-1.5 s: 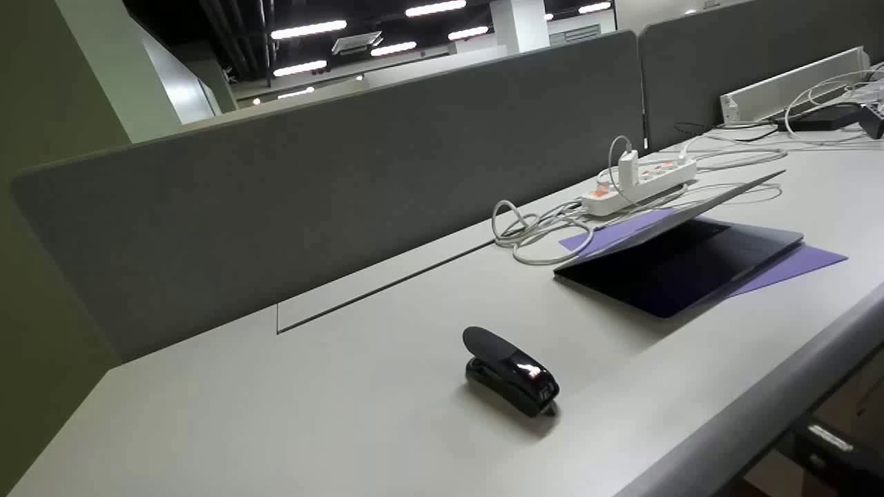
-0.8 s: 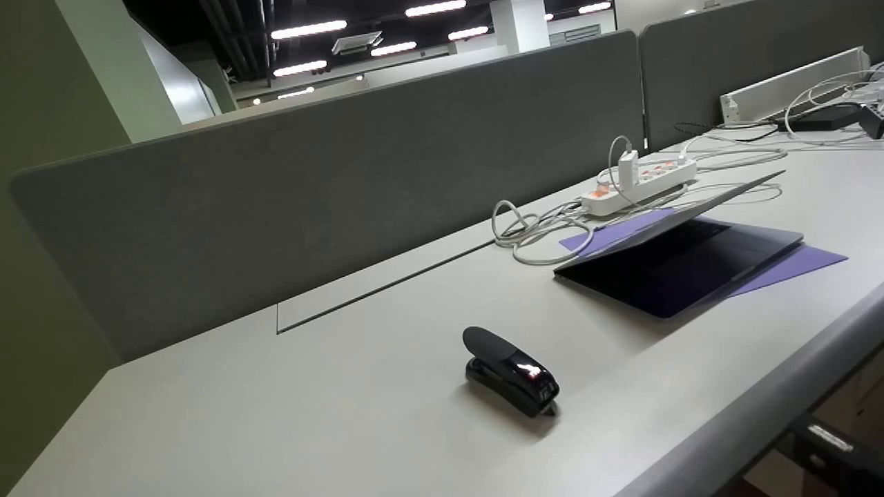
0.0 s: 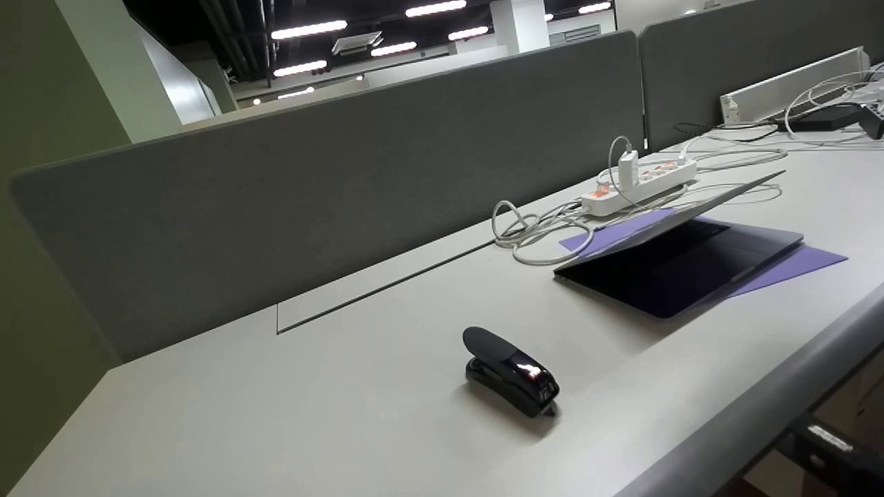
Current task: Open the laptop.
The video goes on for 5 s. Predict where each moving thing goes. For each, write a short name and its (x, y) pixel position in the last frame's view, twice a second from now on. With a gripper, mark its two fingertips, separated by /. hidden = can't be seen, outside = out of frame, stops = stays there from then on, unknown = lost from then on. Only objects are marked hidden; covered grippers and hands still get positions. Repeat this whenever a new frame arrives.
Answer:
gray laptop: (675, 250) (675, 250) (675, 250) (675, 250) (675, 250) (675, 250) (675, 250) (673, 249) (670, 248) (666, 246) (657, 242)
black two-finger gripper: outside outside (713, 113)/(756, 90) (731, 143)/(768, 121) (726, 147)/(761, 124) (741, 166)/(774, 139) (743, 198)/(776, 170) (732, 214)/(768, 186) (716, 217)/(757, 189) (699, 219)/(745, 193) (676, 217)/(730, 194)

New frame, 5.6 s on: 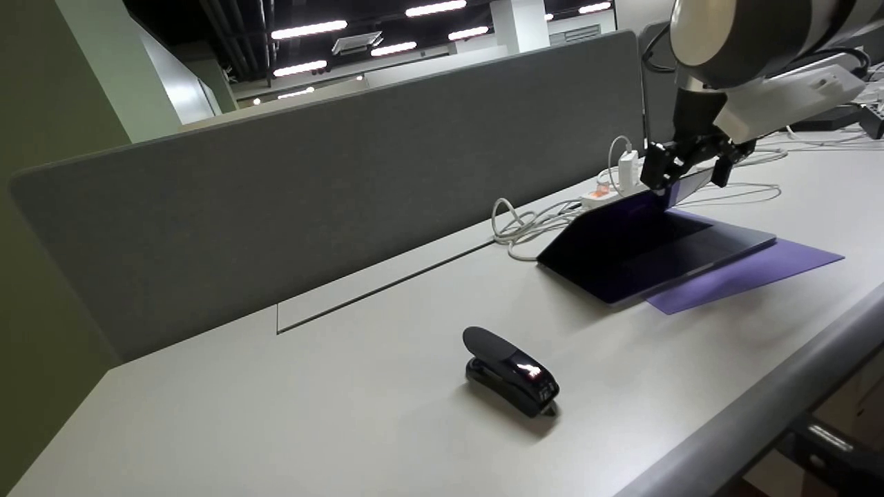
gray laptop: (649, 236) (649, 236) (649, 236) (649, 236) (649, 236) (647, 235) (642, 231) (638, 228) (632, 224) (626, 219) (620, 215)
black two-finger gripper: (666, 206)/(718, 186) (669, 195)/(723, 175) (673, 187)/(726, 164) (672, 188)/(725, 165) (672, 189)/(724, 166) (667, 187)/(719, 165) (658, 182)/(709, 162) (649, 178)/(698, 158) (636, 168)/(684, 150) (620, 155)/(667, 138) (607, 142)/(652, 127)

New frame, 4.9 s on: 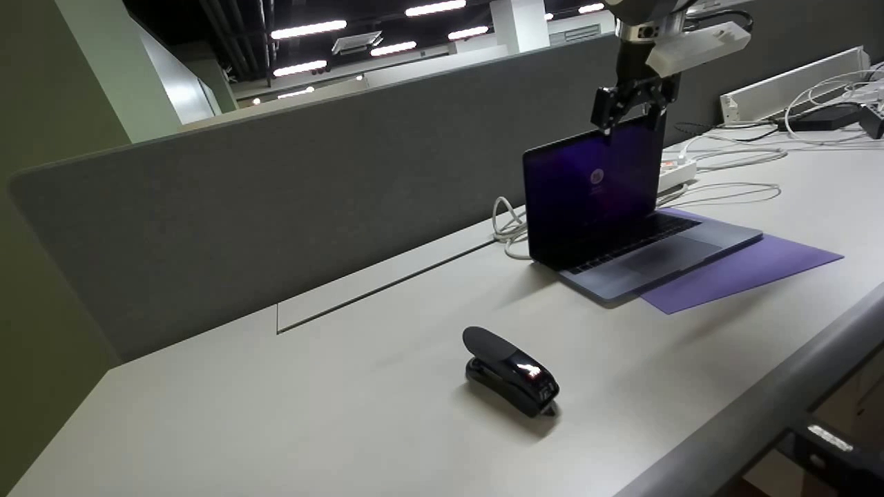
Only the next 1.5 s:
black two-finger gripper: (606, 144)/(652, 128) (611, 131)/(655, 115) (616, 119)/(659, 101) (620, 108)/(662, 88)

